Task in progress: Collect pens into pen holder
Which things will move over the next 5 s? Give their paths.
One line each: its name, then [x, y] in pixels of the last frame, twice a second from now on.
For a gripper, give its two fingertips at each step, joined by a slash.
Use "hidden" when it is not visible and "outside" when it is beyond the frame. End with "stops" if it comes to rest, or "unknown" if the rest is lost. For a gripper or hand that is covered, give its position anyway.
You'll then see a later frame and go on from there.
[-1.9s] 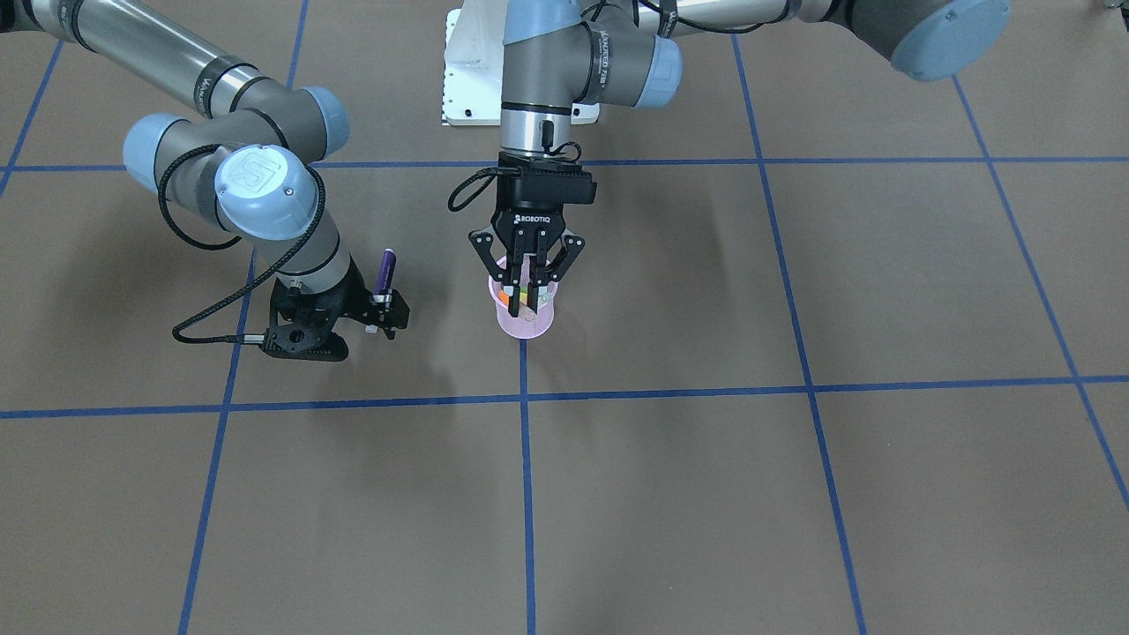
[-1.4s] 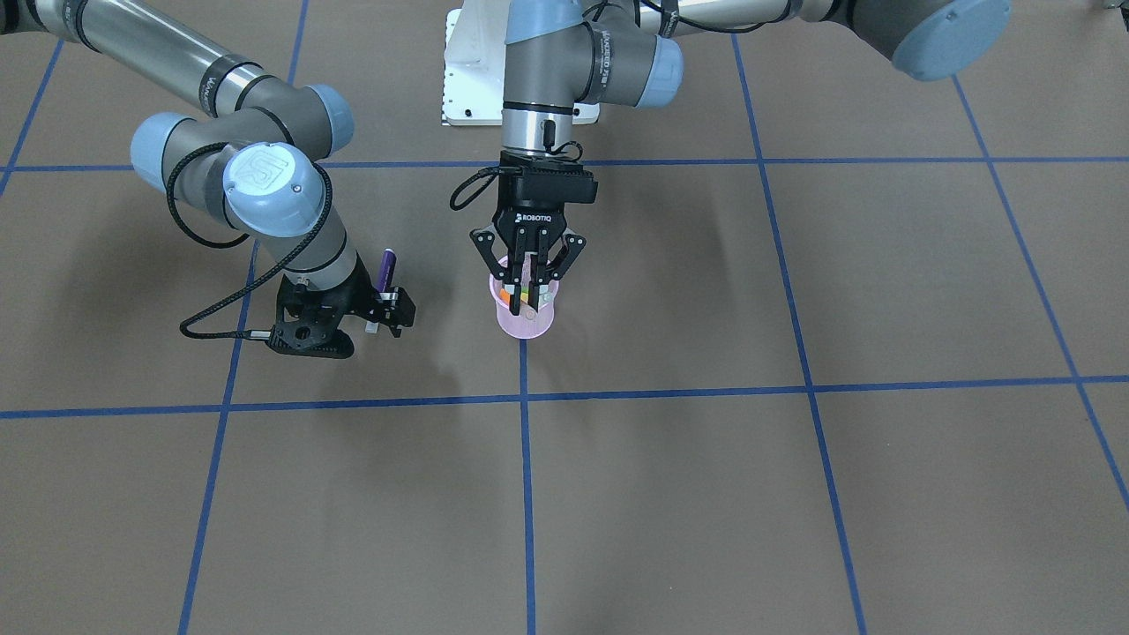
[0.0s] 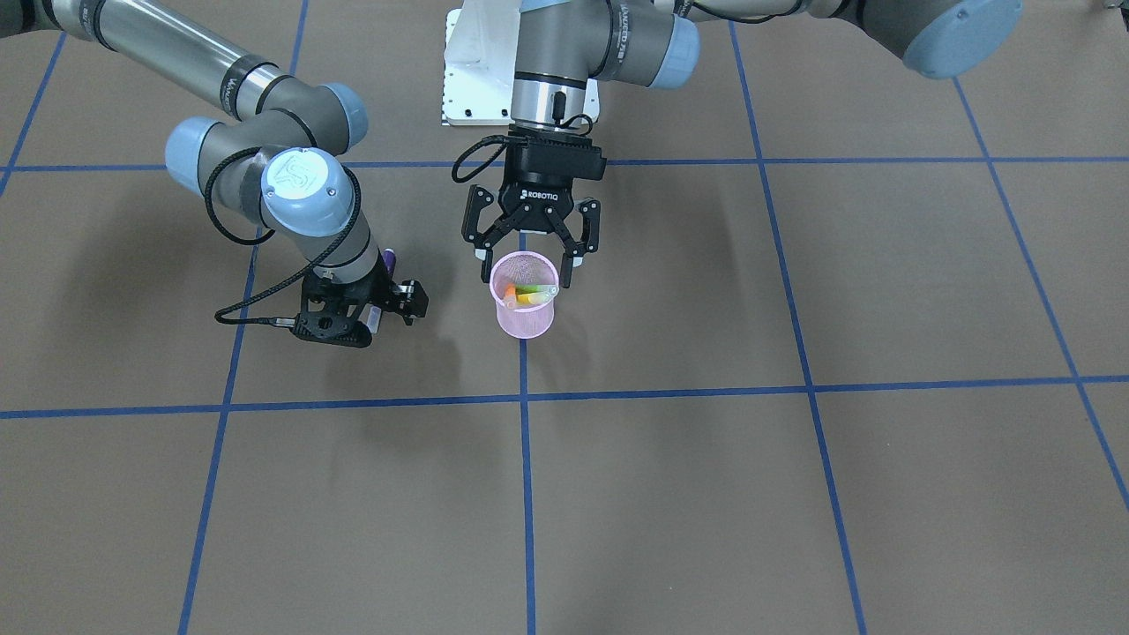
robot's left gripper: [561, 288]/[489, 283] [605, 296]/[531, 290] [647, 311]/[572, 304] [659, 320]/[583, 314] [665, 322]/[589, 318] [665, 324]/[590, 319] [663, 325]/[592, 321] [662, 327]/[593, 323] [664, 328]/[596, 325] [708, 346]/[640, 341] [875, 364]/[798, 354]
robot's right gripper: [410, 320]/[351, 312] [411, 317]/[358, 309] [408, 315]/[360, 308] [402, 314]/[369, 309] [398, 315]/[366, 310] [393, 316]/[363, 311] [388, 314]/[369, 311] [386, 309]/[375, 308] [382, 305]/[371, 303] [374, 295]/[363, 293] [389, 295]/[376, 294]

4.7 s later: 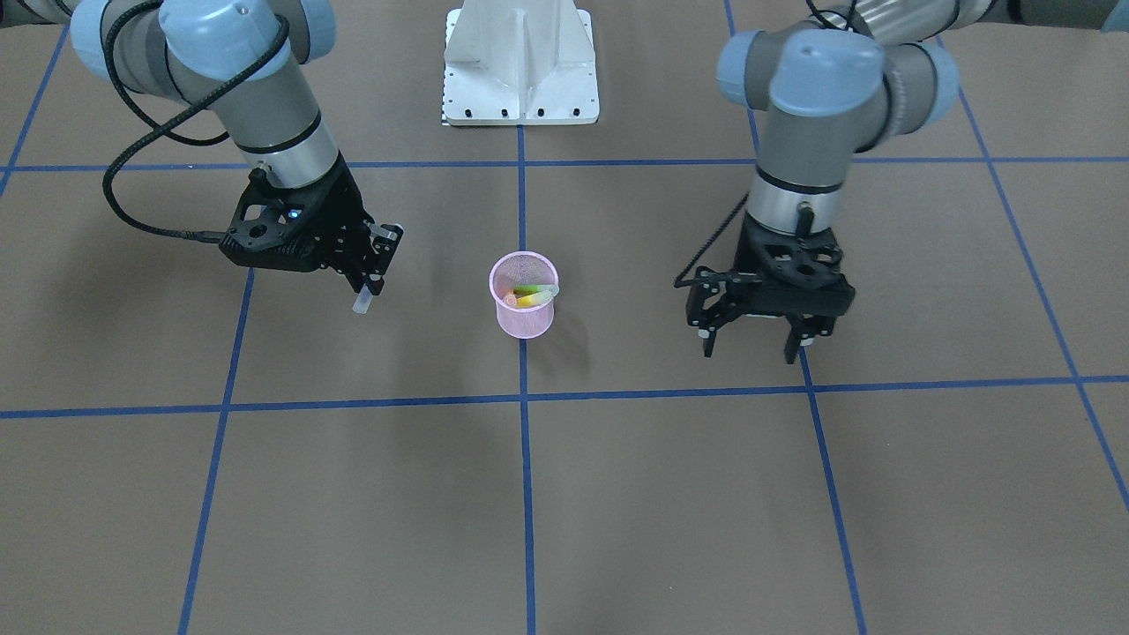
purple pen: [372, 275] [410, 274] [448, 274] [473, 275] [493, 277] [510, 280] [514, 286] [517, 292] [519, 297] stops
robot's left gripper: [780, 360]/[709, 354] [927, 361]/[850, 350] [956, 363]/[880, 354] [971, 369]/[895, 362] [977, 372]/[902, 365] [981, 374]/[906, 369] [982, 380]/[908, 374] [985, 387]/[911, 381] [1025, 395]/[947, 387] outside/[1079, 383] outside
robot's right gripper: [379, 290]/[366, 289] [406, 297]/[393, 297] [446, 288]/[432, 289] [490, 278]/[475, 279] [505, 284]/[491, 284] [519, 275]/[506, 276] [519, 282]/[506, 282] [532, 277]/[509, 277] [563, 255]/[490, 258] [473, 266]/[391, 271] [235, 293]/[141, 310]

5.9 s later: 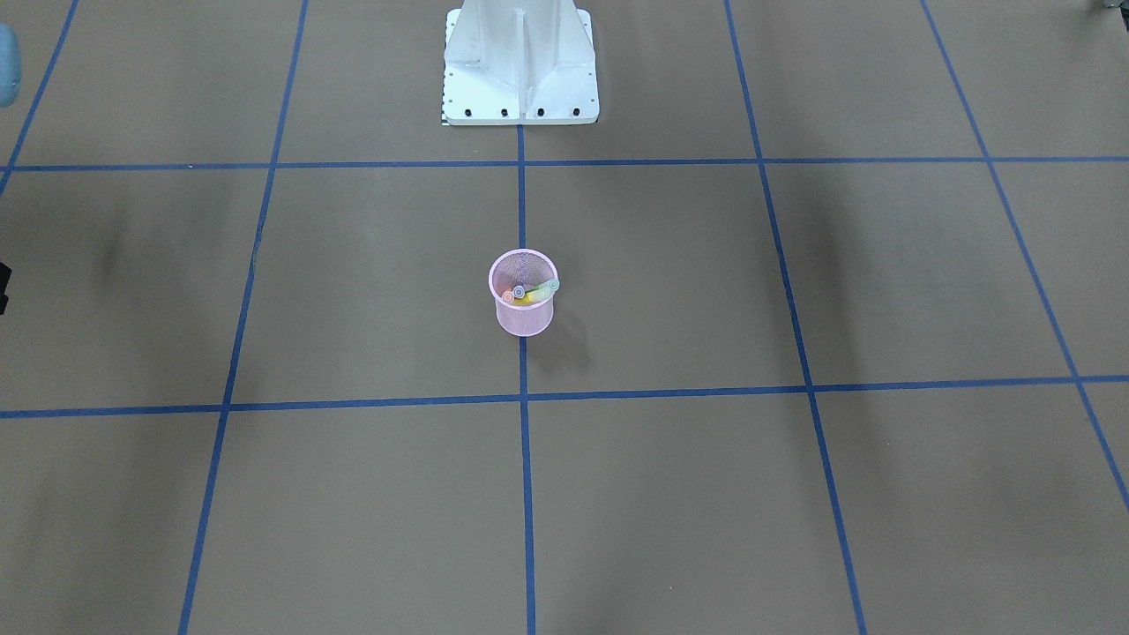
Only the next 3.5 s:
robot's right gripper: [2, 309]/outside outside outside outside stops

